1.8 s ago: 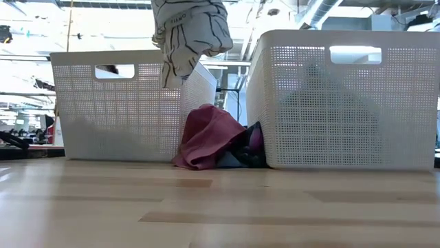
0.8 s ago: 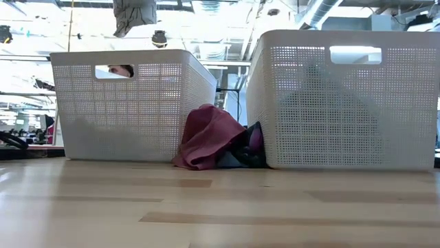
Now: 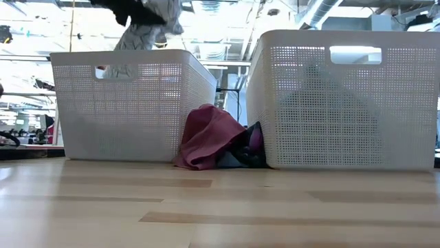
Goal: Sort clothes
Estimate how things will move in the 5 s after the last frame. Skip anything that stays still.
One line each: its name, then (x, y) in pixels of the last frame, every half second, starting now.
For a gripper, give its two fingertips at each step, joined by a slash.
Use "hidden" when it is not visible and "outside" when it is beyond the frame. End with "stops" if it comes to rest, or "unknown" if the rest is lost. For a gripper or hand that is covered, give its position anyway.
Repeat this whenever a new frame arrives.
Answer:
left gripper: (165, 24)/(167, 21) (158, 66)/(162, 63) (153, 96)/(159, 93) (156, 75)/(162, 73) (158, 55)/(165, 52) (152, 33)/(157, 30) (137, 18)/(143, 12) (126, 15)/(134, 7) (107, 18)/(120, 17) (99, 19)/(113, 16) (53, 40)/(100, 45)
right gripper: outside outside outside outside outside (219, 118)/(210, 104) (215, 143)/(212, 119) (208, 161)/(210, 134) (208, 156)/(211, 136) (209, 160)/(211, 138) (213, 158)/(215, 145)

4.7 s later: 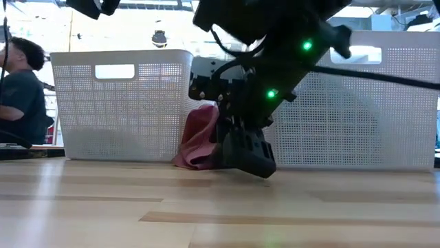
maroon cloth: (206, 138) (206, 140) (205, 136) (182, 118) (145, 100) (135, 93) (136, 91) (134, 87) (121, 76) (107, 67) (89, 63)
left gripper: (96, 19)/(110, 15) (24, 54)/(93, 65) (78, 67)/(124, 66) (121, 68)/(148, 61) (117, 84)/(153, 72) (114, 76)/(146, 64) (120, 72)/(137, 64) (124, 69)/(131, 65) outside outside outside
right gripper: (210, 161)/(212, 139) (214, 156)/(218, 149) (197, 121)/(201, 117) (182, 55)/(187, 53) (178, 12)/(183, 11) outside outside outside outside (165, 21)/(171, 20) outside

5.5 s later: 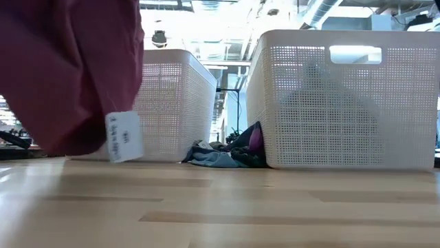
maroon cloth: (72, 59) (93, 70) (128, 69) (191, 37) (235, 18) (270, 17) (300, 35) (314, 68) hidden hidden hidden
left gripper: outside outside outside outside (110, 39)/(115, 34) (85, 57)/(117, 60) (87, 53)/(123, 60) (97, 44)/(129, 51) (121, 51)/(147, 56) (148, 63)/(168, 65) (184, 108)/(198, 103)
right gripper: outside outside (137, 10)/(142, 6) outside outside outside (302, 25)/(307, 23) (302, 63)/(316, 63) outside outside outside

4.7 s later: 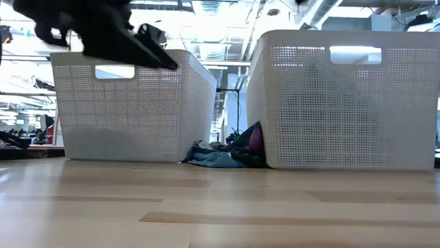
blue sock: (216, 158) (216, 158) (215, 159) (212, 160) (206, 144) (193, 100) (184, 74) (181, 76) (174, 84) (172, 84) (213, 42)
black sock with purple and teal patches: (243, 142) (243, 142) (243, 142) (243, 142) (241, 142) (230, 143) (213, 149) (206, 150) (203, 148) stops
black sock with purple and teal patches and paper tag: (247, 158) (247, 158) (247, 158) (247, 158) (244, 158) (242, 159) (240, 160) stops
left gripper: (159, 68)/(177, 68) (200, 129)/(210, 122) (225, 164)/(228, 155) (222, 167)/(225, 162) (217, 134)/(221, 129) (195, 42)/(199, 37) outside outside outside outside outside
right gripper: outside outside outside outside outside (276, 54)/(272, 48) (196, 70)/(192, 56) (163, 66)/(165, 56) (160, 64)/(161, 58) (167, 59)/(167, 54) outside

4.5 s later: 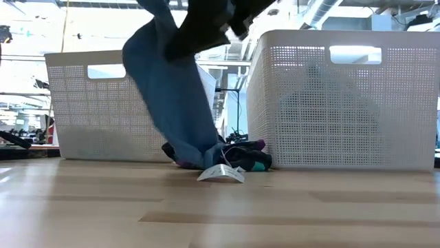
blue sock: (172, 84) (213, 42) (244, 14) (262, 13) (275, 19) hidden hidden hidden hidden hidden hidden
left gripper: outside outside (115, 62)/(141, 66) (112, 83)/(135, 87) (114, 81)/(135, 87) (112, 81)/(134, 88) (111, 81)/(134, 88) (111, 80)/(134, 87) (110, 80)/(133, 87) (113, 76)/(135, 85) (112, 81)/(134, 88)
right gripper: (167, 59)/(167, 54) outside outside outside outside (290, 77)/(296, 76) (292, 75)/(300, 74) (295, 71)/(305, 71) (297, 69)/(309, 69) (283, 100)/(299, 100) (280, 105)/(297, 105)

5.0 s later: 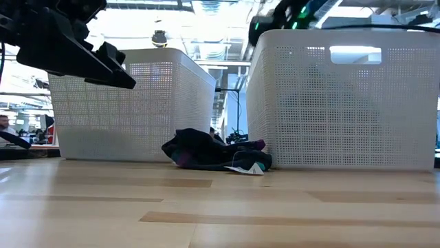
black sock with purple and teal patches: (202, 147) (202, 147) (202, 147) (202, 147) (202, 147) (201, 154) (202, 150) (198, 132) (187, 93) (177, 53) (175, 33)
left gripper: (112, 81)/(134, 88) (139, 90)/(152, 92) (167, 113)/(174, 109) (199, 147)/(207, 141) (210, 135)/(219, 125) (200, 159)/(209, 152) (214, 149)/(220, 143) (217, 124)/(221, 119) (203, 77)/(208, 72) (190, 30)/(195, 25) outside
right gripper: (280, 105)/(297, 105) outside outside outside outside outside outside outside outside (198, 19)/(190, 7) (196, 17)/(191, 7)

